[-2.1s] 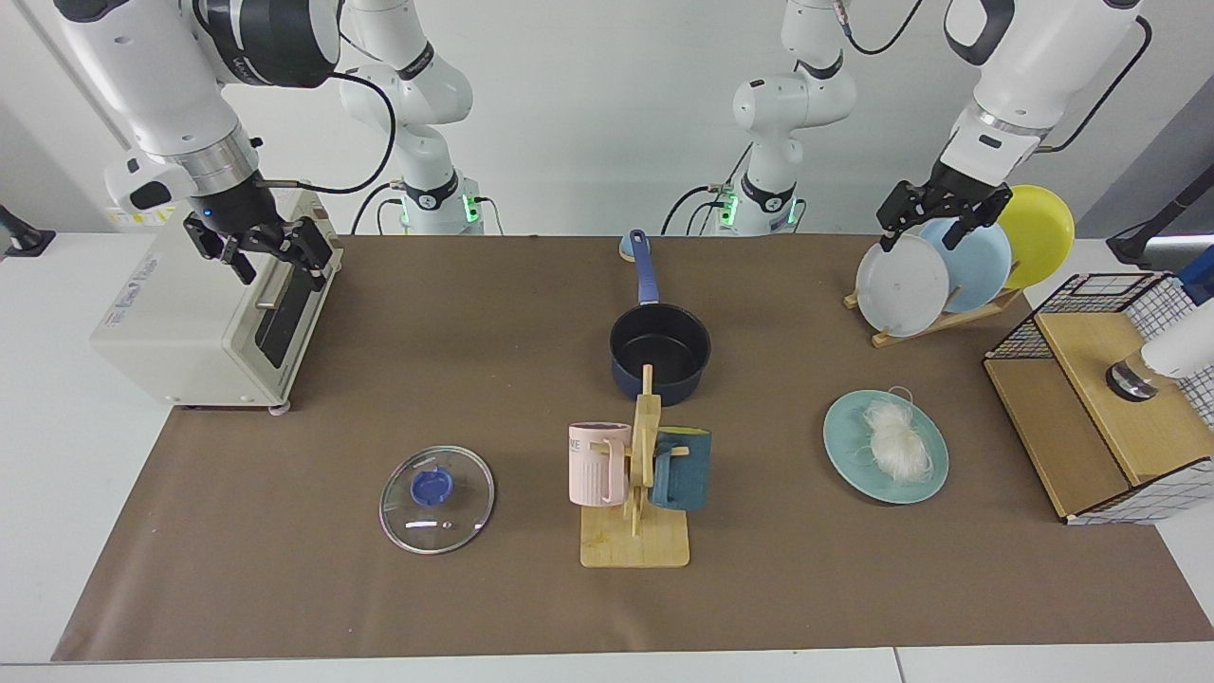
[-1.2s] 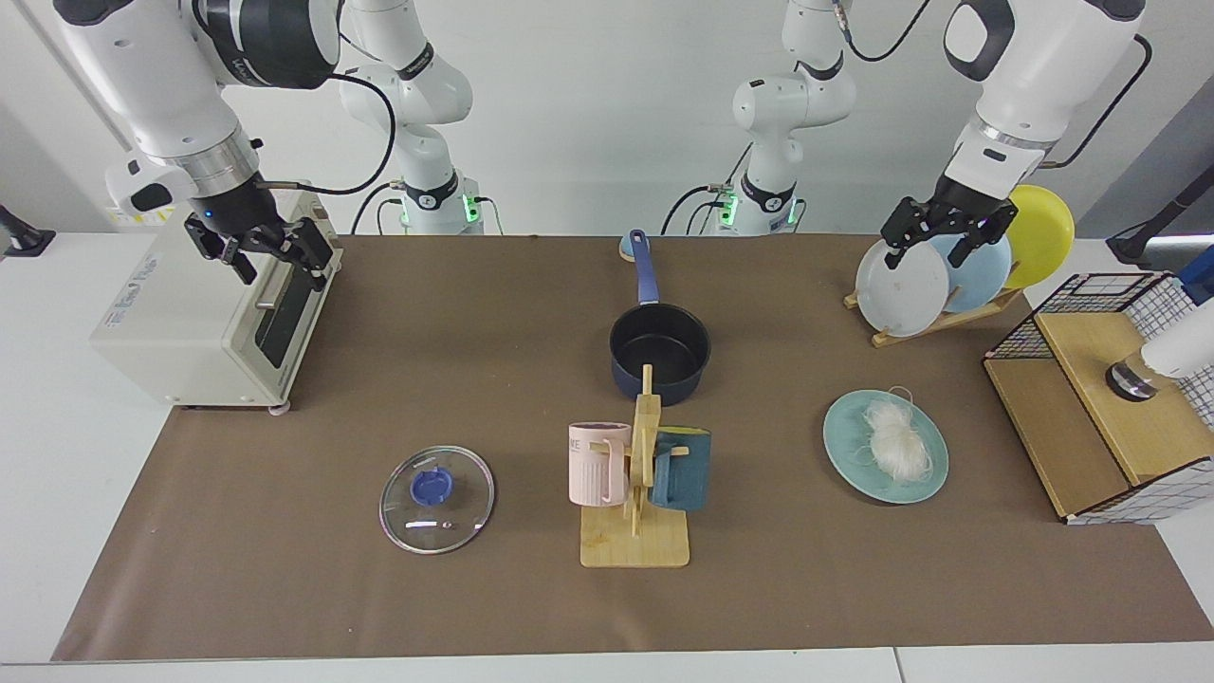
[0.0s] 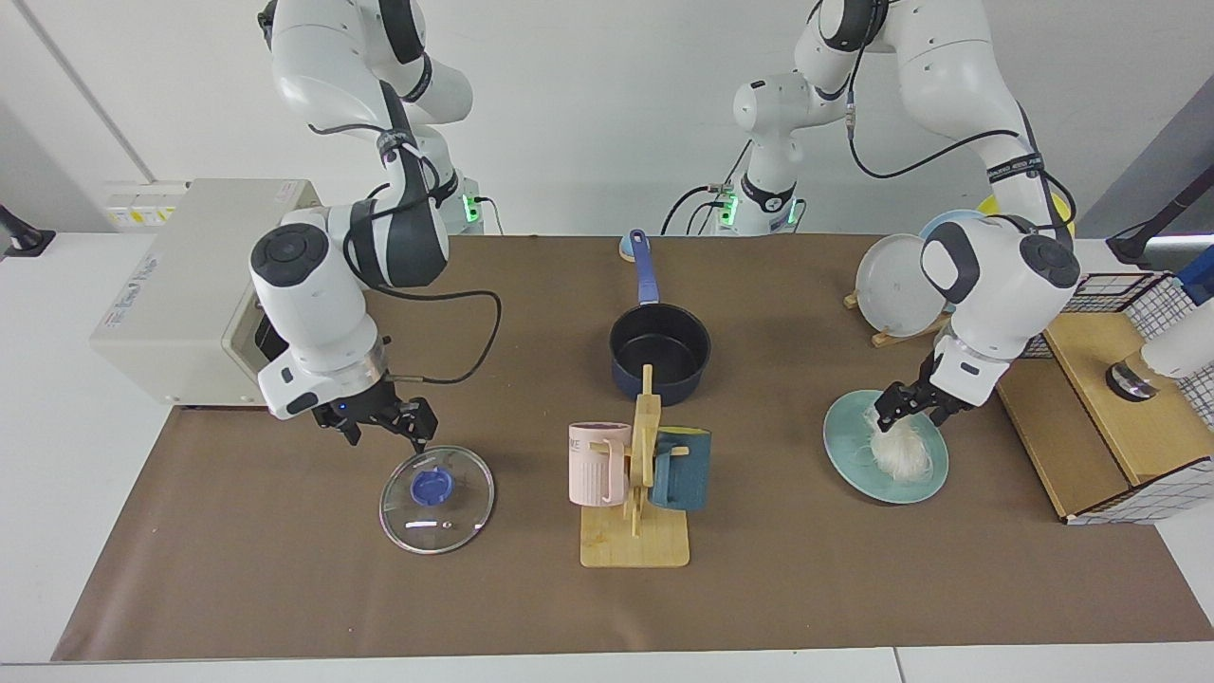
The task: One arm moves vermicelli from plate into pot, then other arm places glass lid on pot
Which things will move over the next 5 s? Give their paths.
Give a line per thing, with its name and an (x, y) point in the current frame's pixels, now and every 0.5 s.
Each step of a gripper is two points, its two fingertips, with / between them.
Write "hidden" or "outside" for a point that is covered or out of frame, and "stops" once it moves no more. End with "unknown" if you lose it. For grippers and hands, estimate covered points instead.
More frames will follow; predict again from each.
white vermicelli bundle: (897, 442) (897, 442) (897, 442) (890, 386) (848, 299) (804, 275) (751, 292) (702, 320) (665, 352) stops
glass lid with blue knob: (436, 499) (436, 499) (436, 499) (430, 499) (417, 489) (421, 442) (443, 389) (447, 360) (446, 358) (448, 357) (467, 352)
robot's left gripper: (884, 427)/(933, 421) (879, 447)/(925, 439) (875, 455)/(900, 448) (873, 402)/(894, 396) (823, 287)/(847, 281) (779, 265)/(803, 260) (724, 293)/(745, 289) (683, 317)/(703, 313) (641, 352)/(660, 348) (639, 357)/(656, 354) (637, 363)/(671, 357)
robot's right gripper: (360, 441)/(420, 448) (406, 476)/(461, 484) (411, 477)/(464, 487) (419, 484)/(453, 490) (412, 478)/(436, 483) (411, 421)/(436, 425) (442, 369)/(465, 374) (445, 344)/(467, 349) (443, 343)/(465, 349) (445, 342)/(467, 348) (461, 338)/(483, 344)

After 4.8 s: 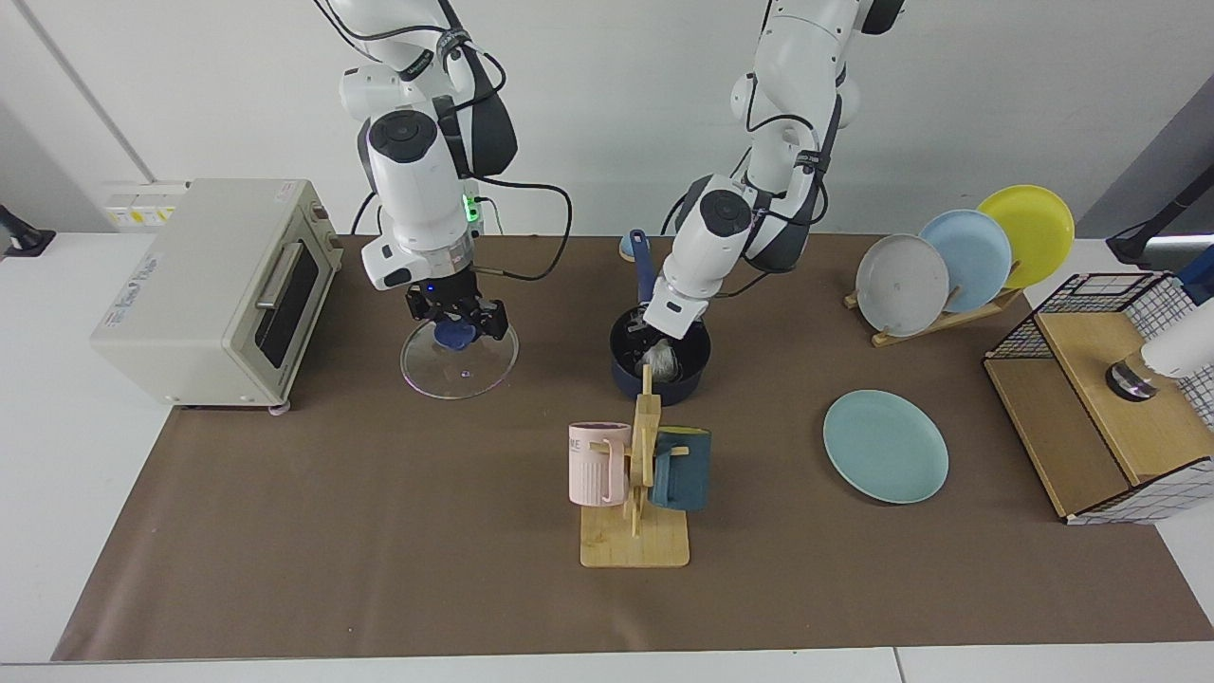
glass lid with blue knob: (459, 355) (480, 348) (521, 334) (579, 329) (629, 333) (655, 339) stops
robot's left gripper: (639, 359)/(660, 356) (654, 360)/(699, 350) (720, 340)/(771, 329) (844, 329)/(898, 321) (854, 325)/(910, 322) (861, 313)/(918, 309) (861, 312)/(919, 309) (867, 307)/(925, 302) (884, 302)/(941, 296) stops
robot's right gripper: (457, 339)/(478, 345) (477, 333)/(499, 339) (519, 320)/(539, 327) (582, 316)/(600, 325) (630, 321)/(647, 332) (659, 328)/(675, 340) (663, 329)/(678, 342) stops

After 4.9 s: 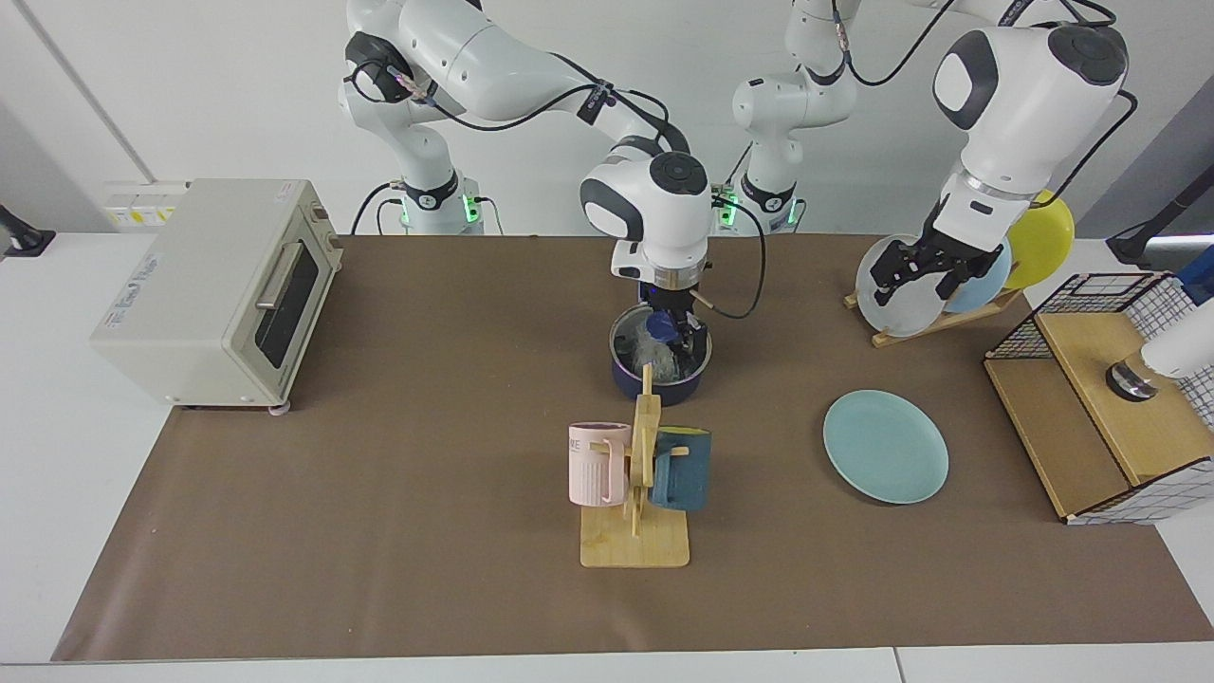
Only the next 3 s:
robot's right gripper: (664, 330)/(679, 347) (661, 317)/(692, 351) (659, 304)/(691, 340) (600, 298)/(646, 327) (443, 317)/(500, 336) (280, 316)/(350, 318) (224, 262)/(300, 263)

